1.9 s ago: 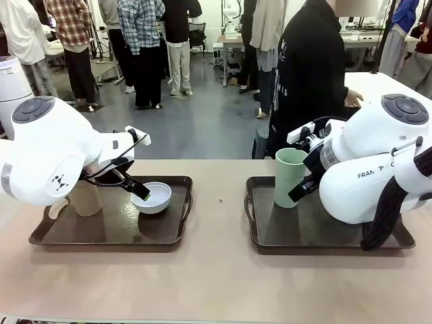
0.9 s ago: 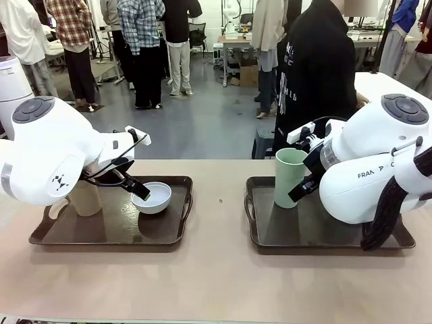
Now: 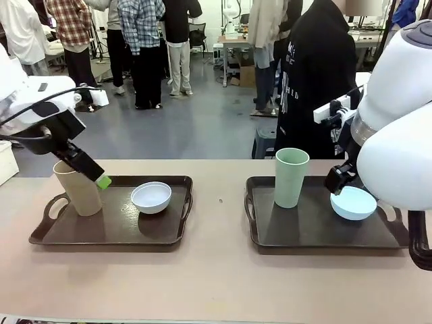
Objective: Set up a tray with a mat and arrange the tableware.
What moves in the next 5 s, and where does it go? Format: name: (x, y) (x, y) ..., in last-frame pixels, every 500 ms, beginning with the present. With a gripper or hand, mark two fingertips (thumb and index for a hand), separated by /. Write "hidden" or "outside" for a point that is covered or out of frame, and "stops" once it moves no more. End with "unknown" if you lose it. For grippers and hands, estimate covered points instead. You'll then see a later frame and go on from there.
blue cloth mat: hidden hidden (365, 88) (368, 93) (366, 100) (339, 108) (312, 117) (300, 129) (308, 139) (312, 141) (312, 140)
hand on the left: outside outside (387, 88)/(395, 93) (375, 91)/(380, 97) (355, 95)/(359, 101) (322, 101)/(324, 108) (289, 108)/(289, 114) (272, 118)/(271, 125) (279, 128)/(278, 134) stops
hand on the right: outside (372, 81)/(377, 82) (371, 78)/(377, 77) (368, 83)/(375, 83) (362, 91)/(368, 92) (344, 99)/(351, 101) (326, 108)/(333, 110) (320, 120)/(328, 124) (330, 131)/(338, 134) (333, 133)/(341, 136) (334, 132)/(342, 136)
robot's left gripper: (106, 185)/(85, 170) (114, 165)/(97, 159) (95, 149)/(86, 153) (18, 96)/(31, 130) (25, 104)/(32, 139) (19, 103)/(27, 138) stops
robot's right gripper: (367, 172)/(334, 191) (348, 174)/(319, 183) (360, 175)/(336, 176) (426, 140)/outside (422, 144)/(429, 114) (418, 148)/(424, 119) (409, 149)/(414, 120) stops

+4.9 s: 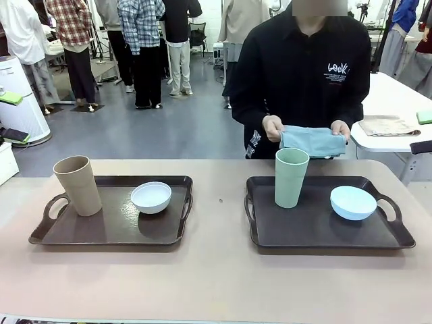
blue cloth mat: (313, 141) (308, 137) (303, 130) (295, 120) (288, 117) (295, 119) (294, 122) (285, 122) (281, 124) (283, 125) (286, 124)
hand on the left: (283, 129)/(281, 136) (277, 125)/(276, 131) (274, 114)/(273, 120) (289, 102)/(294, 101) (295, 97)/(304, 95) (288, 96)/(295, 92) (288, 92)/(291, 92) (292, 88)/(290, 96) (292, 92)/(290, 98) (283, 93)/(284, 99) (273, 94)/(276, 101)
hand on the right: (335, 133)/(343, 136) (329, 130)/(337, 133) (322, 124)/(329, 127) (315, 122)/(319, 138) (311, 105)/(308, 115) (308, 94)/(304, 100) (306, 91)/(300, 100) (298, 90)/(291, 101) (294, 90)/(290, 103) (303, 90)/(297, 100) (317, 90)/(307, 97)
robot's left gripper: (21, 104)/(28, 139) (43, 93)/(45, 118) (135, 96)/(124, 96) (148, 71)/(133, 68) (227, 117)/(214, 93) (221, 99)/(205, 77) (217, 157)/(211, 138) (222, 157)/(217, 137) (250, 181)/(256, 160) (250, 182)/(256, 162) (256, 180)/(261, 163)
robot's right gripper: (412, 149)/(417, 120) (422, 146)/(416, 124) outside/(403, 148) (420, 155)/(390, 149) (380, 172)/(348, 170) (380, 168)/(348, 167) (384, 173)/(352, 172) (386, 173)/(353, 172) (397, 184)/(362, 182) (394, 185)/(360, 184) (391, 196)/(358, 194)

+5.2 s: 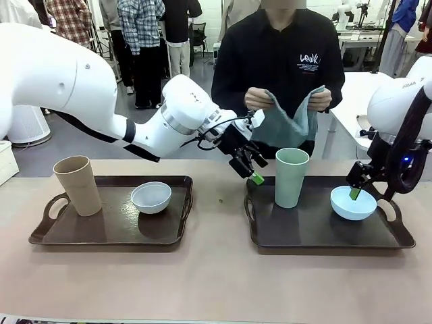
green cup: (291, 178) (293, 179) (295, 181) (297, 182) (300, 183) (301, 184) (299, 183) (294, 181) (290, 156) (287, 116) (287, 130)
light blue bowl: (353, 202) (353, 202) (353, 202) (353, 202) (353, 202) (352, 202) (349, 200) (348, 197) (359, 177) (377, 146) (372, 153)
blue cloth mat: (287, 124) (285, 120) (283, 116) (283, 113) (287, 112) (293, 112) (297, 115) (286, 114) (281, 116) (285, 120) (302, 126)
hand on the left: (269, 95)/(273, 101) (262, 84)/(265, 90) (255, 73)/(257, 78) (258, 67)/(260, 71) (276, 69)/(279, 69) (288, 74)/(293, 75) (283, 75)/(284, 82) (286, 70)/(284, 77) outside outside (271, 94)/(275, 99)
hand on the right: (322, 90)/(311, 95) (327, 96)/(321, 101) (331, 101)/(330, 107) (328, 98)/(329, 104) (312, 82)/(311, 88) (303, 68)/(300, 74) (318, 75)/(313, 82) (304, 74)/(300, 81) outside outside (329, 86)/(324, 94)
robot's left gripper: (262, 183)/(267, 167) (276, 185)/(280, 167) (283, 192)/(287, 173) (289, 192)/(294, 173) (298, 196)/(303, 177) (300, 199)/(305, 182) (302, 193)/(303, 190) (293, 195)/(296, 179) (288, 176)/(290, 159) (285, 136)/(286, 115) (285, 148)/(285, 128)
robot's right gripper: (386, 200)/(354, 198) (381, 197)/(350, 195) (382, 202)/(350, 200) (382, 203)/(350, 201) (377, 206)/(350, 205) (372, 207)/(353, 206) (364, 205)/(361, 205) (366, 201)/(364, 201) (366, 175)/(365, 176) (393, 148)/(391, 148) (388, 154)/(386, 154)

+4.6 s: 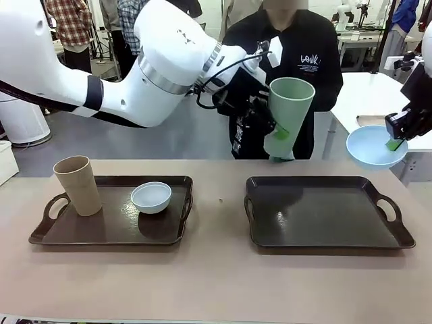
green cup: (288, 117) (287, 129) (289, 126) (289, 126) (289, 126) (289, 126) (289, 126) (290, 127) (293, 136) (294, 140) (286, 157)
light blue bowl: (377, 147) (372, 153) (372, 153) (372, 153) (372, 153) (372, 153) (372, 153) (370, 153) (363, 156) (360, 156) (359, 177)
blue cloth mat: (286, 121) (302, 127) (307, 139) (316, 177) (325, 207) (331, 223) (330, 223) (329, 221) stops
hand on the left: outside (263, 97)/(267, 103) (234, 120)/(237, 127) (246, 168)/(248, 175) (255, 197)/(254, 209) (256, 193)/(250, 214) (249, 182)/(243, 191) (245, 175)/(240, 179) (252, 155)/(252, 163) (259, 144)/(262, 156) outside
hand on the right: outside (338, 88)/(334, 95) (380, 107)/(379, 112) (401, 162)/(408, 167) (405, 196)/(420, 206) (384, 196)/(404, 213) (365, 179)/(378, 186) (356, 172)/(366, 175) (345, 159)/(350, 164) (313, 153)/(313, 157) (313, 153)/(315, 157)
robot's left gripper: (285, 137)/(286, 116) (285, 147)/(286, 127) (287, 144)/(287, 124) (287, 144)/(287, 124) (287, 144)/(287, 124) (287, 144)/(287, 124) (287, 144)/(287, 124) (287, 144)/(287, 124) (293, 158)/(294, 137) (294, 158)/(294, 138) (286, 175)/(286, 156)
robot's right gripper: (393, 148)/(391, 148) (388, 154)/(386, 154) (388, 154)/(387, 154) (388, 154)/(387, 154) (388, 154)/(387, 154) (388, 154)/(387, 154) (388, 154)/(387, 154) (388, 154)/(387, 154) (372, 161)/(370, 161) (373, 157)/(372, 157) (371, 179)/(370, 179)

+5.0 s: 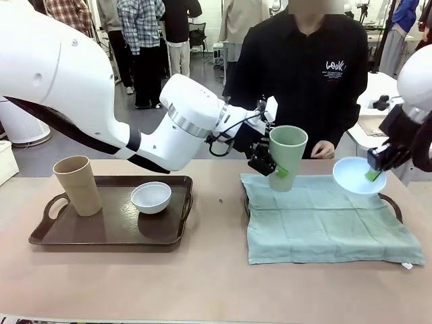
green cup: (286, 157) (290, 173) (292, 179) (296, 187) stops
light blue bowl: (359, 177) (353, 196) (351, 202) (347, 206) stops
beige cloth mat: (387, 126) (387, 126) (387, 126) (387, 126) (387, 126) hidden (387, 124) (382, 115) (377, 106) (367, 100) (335, 106)
hand on the left: outside outside outside (306, 132)/(314, 131) (356, 121)/(360, 122) (373, 119)/(377, 126) (386, 122)/(389, 129) (385, 113)/(389, 121) (384, 104)/(388, 113) (375, 98)/(379, 107) (335, 100)/(335, 108)
hand on the right: (313, 153)/(315, 157) (308, 143)/(311, 151) (302, 133)/(305, 137) (321, 119)/(327, 122) (349, 110)/(356, 111) (354, 108)/(362, 109) (360, 110)/(369, 110) (360, 102)/(371, 102) (361, 95)/(374, 95) (356, 90)/(370, 91) (332, 97)/(343, 99)
robot's left gripper: (286, 175)/(286, 156) (291, 188)/(291, 170) (293, 195)/(293, 178) (297, 202)/(297, 185) (295, 205)/(296, 185) (292, 204)/(293, 184) (276, 206)/(274, 190) (244, 183)/(238, 166) (190, 166)/(182, 144) (183, 154)/(172, 133) (186, 161)/(175, 140)
robot's right gripper: (371, 179)/(370, 179) (365, 197)/(363, 197) (362, 206)/(361, 206) (359, 208)/(357, 208) (361, 206)/(351, 208) (365, 200)/(358, 202) (382, 180)/(373, 182) (403, 177)/(392, 179) (429, 165)/(405, 171) outside/(406, 161) outside/(404, 160)

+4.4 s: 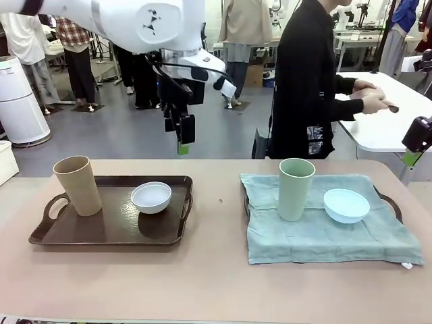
beige cloth mat: (373, 99) (341, 105) (309, 110) (277, 115) (228, 111) (195, 112) (169, 118) (154, 125) (139, 132) stops
hand on the left: (383, 97)/(388, 107) (343, 99)/(344, 108) (304, 102)/(300, 109) (265, 104)/(256, 111) (225, 101)/(217, 104) (193, 101)/(188, 103) (167, 106)/(161, 109) (148, 113)/(140, 117) (129, 121)/(120, 125) (128, 121)/(119, 125) (124, 121)/(116, 124)
hand on the right: (361, 89)/(375, 89) (337, 95)/(348, 98) (313, 102)/(321, 106) (289, 108)/(294, 115) (239, 106)/(242, 112) (204, 108)/(205, 114) (181, 114)/(181, 121) (168, 120)/(172, 126) (156, 126)/(163, 132) (161, 123)/(166, 129) (161, 122)/(166, 128)
robot's left gripper: (183, 154)/(172, 133) (186, 161)/(175, 141) (186, 160)/(176, 140) (165, 154)/(149, 135) (68, 153)/(40, 140) (89, 137)/(62, 134) (64, 108)/(46, 130) (28, 81)/(35, 117) (22, 98)/(30, 136) (29, 107)/(29, 145) (28, 105)/(29, 142)
robot's right gripper: outside/(406, 161) outside/(404, 160) outside/(404, 160) outside/(415, 157) outside outside/(425, 148) outside/(428, 118) outside outside outside outside

